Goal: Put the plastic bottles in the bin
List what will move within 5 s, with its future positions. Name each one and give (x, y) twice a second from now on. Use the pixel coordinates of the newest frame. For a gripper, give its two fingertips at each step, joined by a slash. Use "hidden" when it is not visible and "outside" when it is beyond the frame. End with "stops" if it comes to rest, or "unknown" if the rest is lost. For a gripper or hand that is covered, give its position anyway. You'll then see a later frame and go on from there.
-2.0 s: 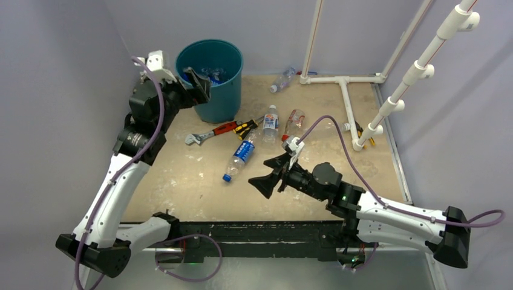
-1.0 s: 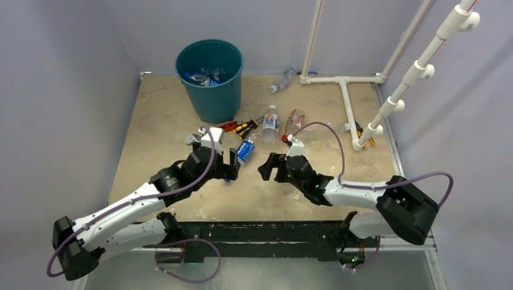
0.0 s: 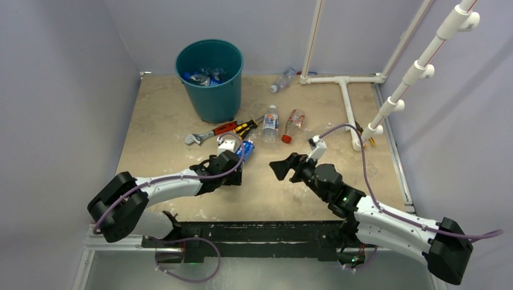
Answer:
Pepsi bottle with blue cap: (242, 155) (244, 151) (253, 144) (270, 137) (274, 129) (270, 132) (271, 153) (269, 152) (269, 154) (270, 154) (272, 160)
robot's left gripper: (223, 174)/(239, 176) (232, 176)/(239, 177) (237, 170)/(244, 172) (246, 156)/(250, 162) (237, 141)/(242, 148) (237, 147)/(241, 156) (234, 152)/(235, 162) (233, 146)/(233, 156) (233, 146)/(233, 156) (234, 145)/(233, 155) (241, 152)/(240, 163)
robot's right gripper: (271, 162)/(288, 161) (273, 164)/(290, 162) (273, 163)/(290, 159) (294, 158)/(302, 143) (319, 137)/(333, 111) (274, 135)/(295, 113) (263, 150)/(277, 122) (257, 168)/(266, 141) (255, 167)/(267, 143) (255, 163)/(267, 142) (252, 172)/(261, 153)

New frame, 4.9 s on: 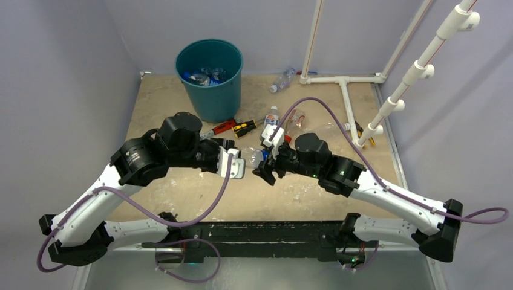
Pepsi bottle with blue cap: (272, 159) (273, 164) (279, 163) (280, 163) (276, 163) (274, 161) (275, 152) (239, 72) (225, 57) (218, 56) (219, 66)
robot's left gripper: (238, 151)/(237, 161) (250, 154)/(248, 164) (247, 130)/(252, 165) (257, 114)/(268, 147) (283, 129)/(286, 145) (284, 135)/(285, 141) (275, 120)/(278, 128) (223, 25)/(235, 29) (190, 4)/(201, 5) (200, 30)/(209, 31) (212, 42)/(221, 44)
robot's right gripper: (252, 171)/(262, 151) (260, 173)/(263, 163) (264, 167)/(269, 155) (262, 170)/(266, 159) (258, 170)/(262, 160) (257, 169)/(261, 159) (260, 176)/(271, 152) (278, 183)/(288, 159) (269, 190)/(278, 169) (271, 194)/(279, 173) (274, 194)/(283, 173)

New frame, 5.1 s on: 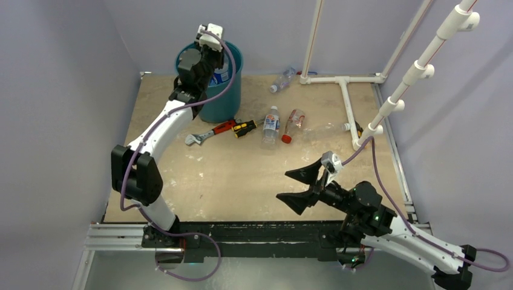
labelled bottle with white cap: (272, 126) (272, 126) (272, 126) (272, 126) (272, 126) (272, 126) (272, 126) (271, 127) (268, 132) (267, 145) (272, 166)
robot's left gripper: (214, 41)/(223, 44) (225, 62)/(231, 65) (215, 59)/(238, 66) (188, 62)/(215, 63) (194, 155)/(215, 150) (187, 158)/(206, 150) (184, 158)/(204, 152) (194, 158)/(213, 155) (195, 157)/(214, 155) (216, 154)/(229, 155) (249, 155)/(254, 165)
robot's right gripper: (276, 194)/(284, 173) (274, 195)/(283, 174) (274, 194)/(283, 173) (273, 168)/(290, 159) (274, 148)/(295, 150) (259, 128)/(279, 131) (258, 131)/(278, 133) (264, 137)/(279, 137) (264, 138)/(279, 137) (266, 166)/(276, 156) (270, 187)/(274, 174)

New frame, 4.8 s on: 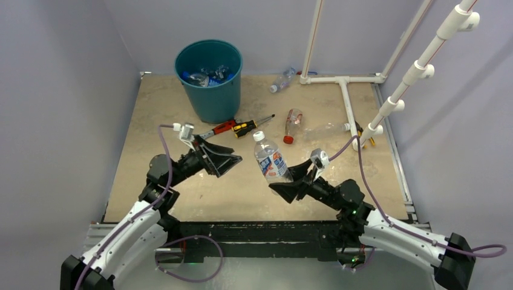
labelled bottle with white cap: (272, 163) (274, 169) (276, 171) (275, 172) (270, 169) (227, 75) (192, 55) (195, 61) (198, 65) (201, 66) (204, 68)
robot's left gripper: (233, 149)/(240, 157) (253, 146)/(260, 158) (259, 132)/(267, 144) (267, 143)/(271, 151) (263, 140)/(266, 145) (204, 46)/(214, 47) (174, 22)/(183, 20) (180, 37)/(188, 35) (178, 37)/(185, 34) (189, 38)/(197, 37) (194, 54)/(202, 53)
robot's right gripper: (269, 183)/(275, 170) (272, 189)/(275, 175) (273, 191)/(276, 177) (272, 191)/(275, 177) (270, 194)/(275, 174) (281, 185)/(288, 166) (277, 189)/(285, 172) stops

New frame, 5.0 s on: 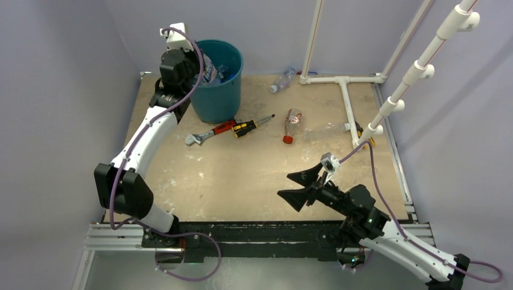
Pepsi bottle with blue cap: (219, 75) (220, 75) (224, 74) (224, 74) hidden hidden hidden hidden (210, 69) stops
labelled bottle with white cap: (204, 68) (207, 66) (208, 63) (213, 66) (218, 67) (223, 65) (227, 64) stops
teal bin: (211, 80) (212, 80) (216, 79) (216, 79) (218, 78) (220, 74) stops
robot's left gripper: (194, 54)/(202, 53) (197, 50)/(204, 49) (190, 41)/(198, 39) (192, 38)/(200, 37) (204, 47)/(211, 46) (215, 46)/(223, 46) (210, 57)/(226, 57) (193, 42)/(218, 39) (215, 66)/(233, 65) (184, 38)/(209, 35) (223, 130)/(243, 131)
robot's right gripper: (278, 191)/(286, 175) (278, 191)/(287, 175) (278, 190)/(288, 175) (277, 190)/(287, 175) (277, 190)/(287, 176) (276, 191)/(287, 176) (277, 191)/(287, 176) (278, 191)/(287, 176) (278, 191)/(288, 175) (279, 162)/(296, 155) (290, 149)/(312, 154)

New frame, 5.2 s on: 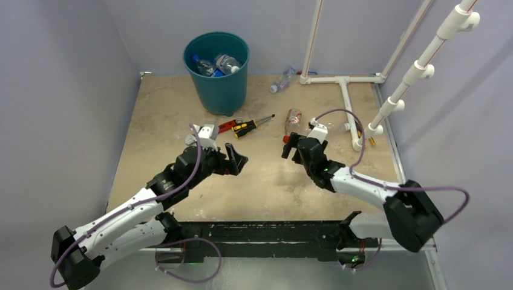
bottle with red cap: (292, 125) (291, 125) (290, 125) (277, 138) (268, 153) (269, 162) (268, 163) (265, 163) (262, 160) (238, 139) (219, 136)
robot's left gripper: (227, 155)/(246, 158) (218, 164)/(235, 166) (216, 166)/(232, 167) (214, 164)/(232, 165) (241, 148)/(255, 155) (244, 137)/(255, 151) (253, 145)/(264, 155) (263, 154)/(268, 159) (260, 151)/(265, 157) (231, 124)/(240, 137) (216, 125)/(228, 137)
robot's right gripper: (285, 146)/(306, 151) (279, 138)/(297, 142) (282, 134)/(292, 137) (280, 144)/(289, 144) (273, 178)/(276, 170) (273, 184)/(276, 176) (271, 186)/(274, 177) (271, 186)/(274, 177) (271, 190)/(277, 170) (279, 182)/(279, 165) (267, 173)/(268, 161)

